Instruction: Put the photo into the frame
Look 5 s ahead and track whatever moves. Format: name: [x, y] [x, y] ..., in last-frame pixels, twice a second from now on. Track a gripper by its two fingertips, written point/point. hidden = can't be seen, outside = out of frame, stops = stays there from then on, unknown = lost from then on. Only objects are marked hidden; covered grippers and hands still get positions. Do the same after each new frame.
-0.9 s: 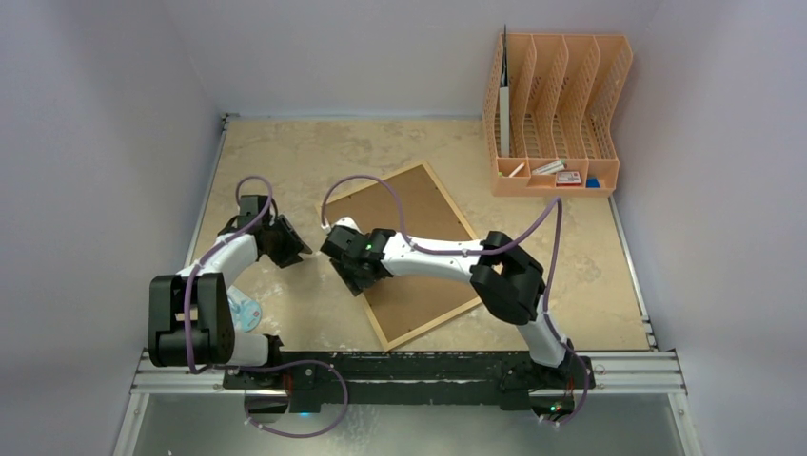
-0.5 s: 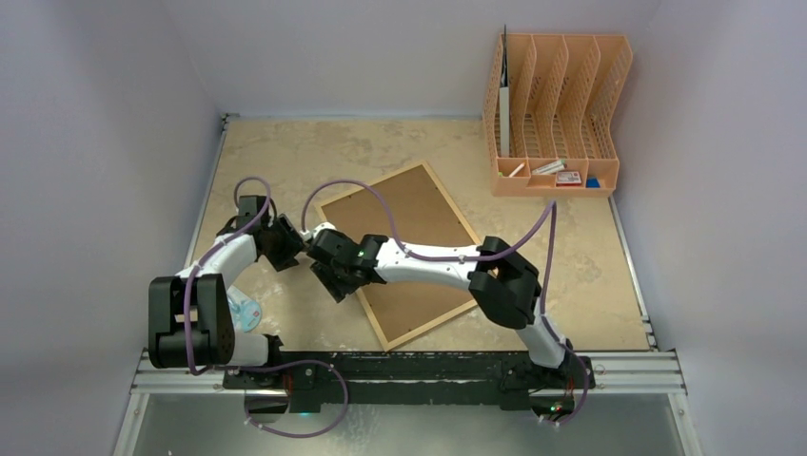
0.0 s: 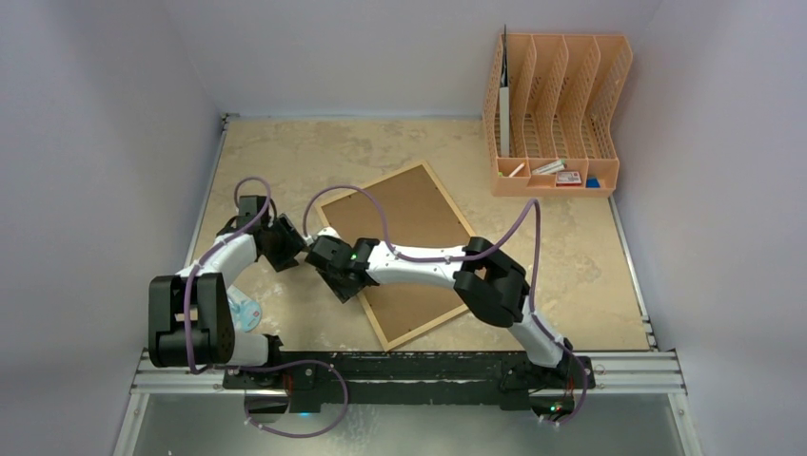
wooden picture frame with cat photo: [405, 252] [405, 252] [403, 245] [401, 239] [400, 235] [400, 231] [400, 227] [400, 223] [402, 204] [403, 185] [404, 171]
robot's left gripper: [298, 261]/[311, 250] [307, 255]/[323, 241] [325, 249]/[337, 236] [342, 232]/[345, 227] [340, 230]/[343, 225] [339, 222]/[342, 216] [339, 220]/[342, 214] [333, 204]/[341, 186] [316, 154]/[326, 136] [313, 121]/[321, 105] [312, 126]/[321, 109]
robot's right gripper: [346, 291]/[359, 281] [354, 285]/[356, 283] [350, 271]/[352, 269] [349, 264]/[351, 263] [340, 255]/[363, 238] [341, 261]/[361, 240] [358, 249]/[366, 240] [359, 239]/[364, 233] [361, 202]/[365, 198] [380, 160]/[385, 157] [391, 147]/[397, 146]

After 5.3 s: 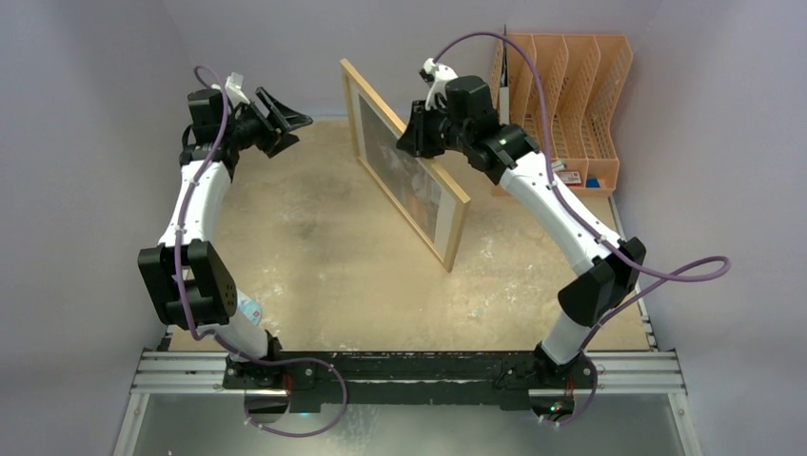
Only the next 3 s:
wooden picture frame with cat photo: [402, 170] [387, 191] [373, 211] [361, 228] stops
robot's left gripper: [299, 136]/[310, 119] [298, 155]/[311, 138] [287, 213]/[305, 196] [274, 219]/[292, 203] [290, 216]/[302, 198] [275, 219]/[292, 201] [254, 196]/[282, 180]
robot's right gripper: [398, 143]/[403, 142] [399, 135]/[404, 136] [405, 207]/[408, 209] [408, 223]/[418, 227] [420, 199]/[440, 205] [446, 174]/[469, 182] [503, 172]/[534, 189]

